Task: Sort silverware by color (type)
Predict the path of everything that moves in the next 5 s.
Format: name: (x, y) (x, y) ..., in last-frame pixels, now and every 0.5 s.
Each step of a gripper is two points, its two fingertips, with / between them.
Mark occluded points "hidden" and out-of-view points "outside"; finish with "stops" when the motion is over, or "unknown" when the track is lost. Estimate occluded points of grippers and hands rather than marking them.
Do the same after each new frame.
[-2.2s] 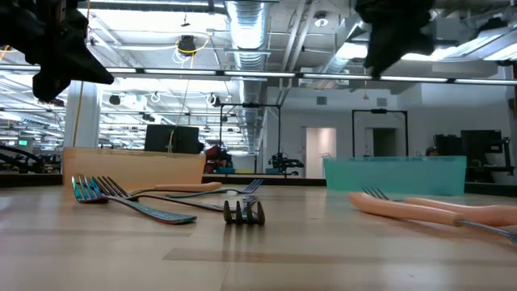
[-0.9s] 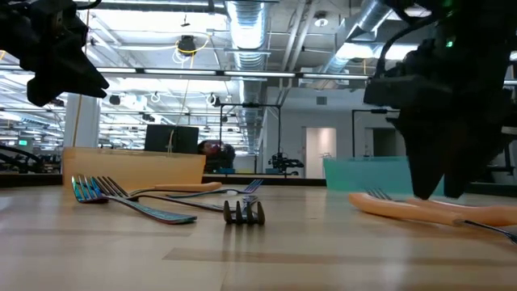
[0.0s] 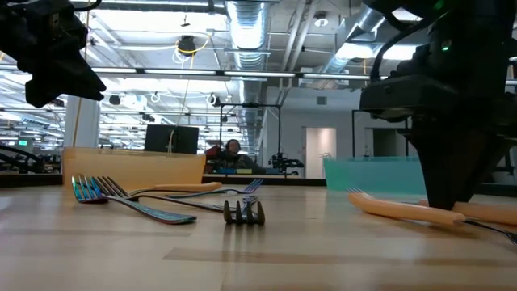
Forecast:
orange-handled fork: (452, 208) (440, 196) (345, 174) (246, 116) hidden hidden hidden hidden hidden hidden hidden
robot's left gripper: (103, 98)/(105, 91) (104, 98)/(106, 91) (104, 98)/(106, 91) (106, 96)/(109, 89) (109, 94)/(112, 88) (109, 95)/(112, 88) (107, 96)/(110, 89) (97, 100)/(100, 92) (85, 103)/(85, 94) stops
robot's right gripper: (460, 231)/(467, 229) (435, 206)/(441, 205) (337, 186)/(342, 187) (229, 116)/(233, 121) outside outside outside outside outside outside outside

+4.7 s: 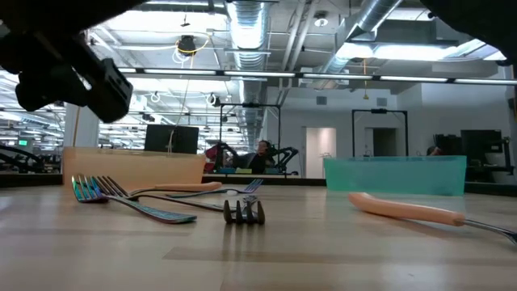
robot's left gripper: (86, 104)/(86, 96) (86, 104)/(87, 96) (89, 104)/(90, 96) (89, 104)/(90, 96) (89, 104)/(90, 96) (85, 104)/(86, 96) (84, 105)/(86, 96) (89, 104)/(93, 95) (92, 103)/(96, 94) stops
robot's right gripper: outside outside outside outside outside outside outside (314, 9)/(318, 15) (202, 68)/(213, 77) (169, 104)/(191, 116) (143, 183)/(168, 185)

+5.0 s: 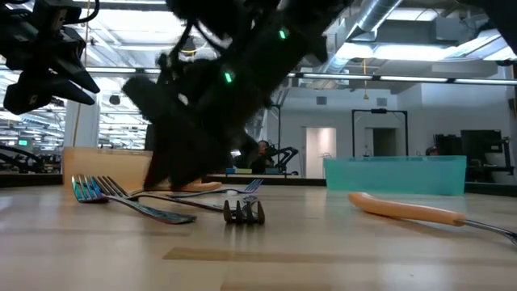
dark metal fork: (158, 197) (162, 196) (172, 195) (178, 192) (174, 155) (182, 152) (181, 115) (179, 78) (170, 79) (151, 114) (141, 125)
dark metal fork: (246, 211) (246, 211) (247, 209) (250, 205) (265, 211) stops
robot's left gripper: (94, 103)/(98, 94) (94, 103)/(98, 94) (93, 103)/(98, 95) (93, 103)/(98, 95) (93, 103)/(98, 95) (94, 103)/(98, 94) (93, 98)/(97, 89) (99, 96)/(104, 87) (106, 94)/(111, 85) stops
robot's right gripper: (143, 183)/(168, 185) (168, 212)/(184, 211) (175, 216)/(176, 216) (166, 193)/(167, 194) (161, 153)/(162, 154) (170, 152)/(171, 153) (187, 116)/(188, 117) (176, 77)/(177, 77) (169, 75)/(170, 75) (143, 104)/(144, 104) (139, 126)/(139, 126)

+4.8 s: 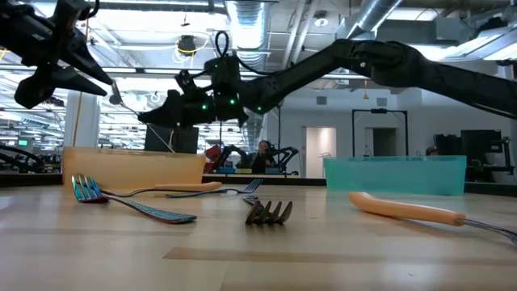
dark metal fork: (142, 119) (138, 135) (140, 146) (139, 148) (137, 147) (137, 148) (137, 148) (137, 148) (137, 148) hidden hidden
robot's right gripper: (140, 118)/(141, 118) (132, 134)/(133, 134) (139, 146)/(139, 146) (140, 164)/(141, 163) (141, 166)/(142, 166) (141, 167)/(143, 167) (140, 167)/(142, 167) (139, 166)/(141, 165) (138, 162)/(141, 162) (134, 163)/(141, 162) (148, 126)/(154, 127)

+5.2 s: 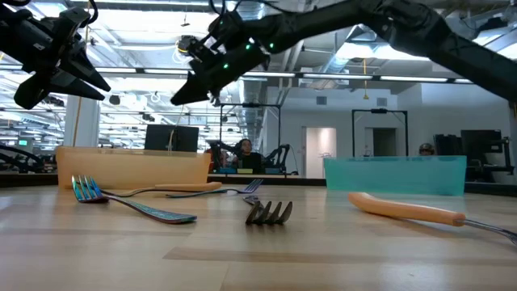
robot's left gripper: (105, 98)/(110, 91) (106, 97)/(111, 91) (106, 97)/(111, 91) (106, 97)/(111, 91) (106, 97)/(111, 90) (117, 81)/(121, 73) (131, 28)/(132, 25) (154, 26)/(154, 26) (161, 56)/(159, 51) (143, 96)/(108, 83) (156, 144)/(117, 135)
robot's right gripper: (168, 103)/(171, 105) (180, 127)/(180, 127) (188, 159)/(188, 159) (182, 157)/(182, 157) (187, 140)/(188, 140) (215, 39)/(216, 39) outside (336, 0)/(336, 3) (338, 71)/(337, 73) (328, 89)/(327, 90) (322, 81)/(321, 82)

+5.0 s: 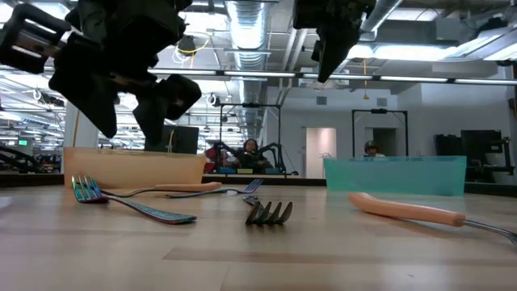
iridescent fork: (131, 204) (131, 204) (131, 204) (131, 204) (129, 205) (136, 201) (149, 185) (191, 130) hidden hidden hidden
robot's left gripper: (156, 144)/(117, 135) (142, 173)/(100, 171) (130, 191)/(86, 188) (126, 193)/(94, 191) (113, 204)/(99, 203) (114, 201)/(114, 201) (129, 183)/(129, 183) (185, 130)/(185, 130) (216, 41)/(216, 41) outside outside
robot's right gripper: (322, 81)/(321, 82) (318, 79)/(318, 80) (314, 78)/(313, 79) (314, 78)/(313, 79) (314, 78)/(313, 79) (314, 78)/(313, 79) (313, 73)/(312, 75) (303, 19)/(303, 21) outside outside outside

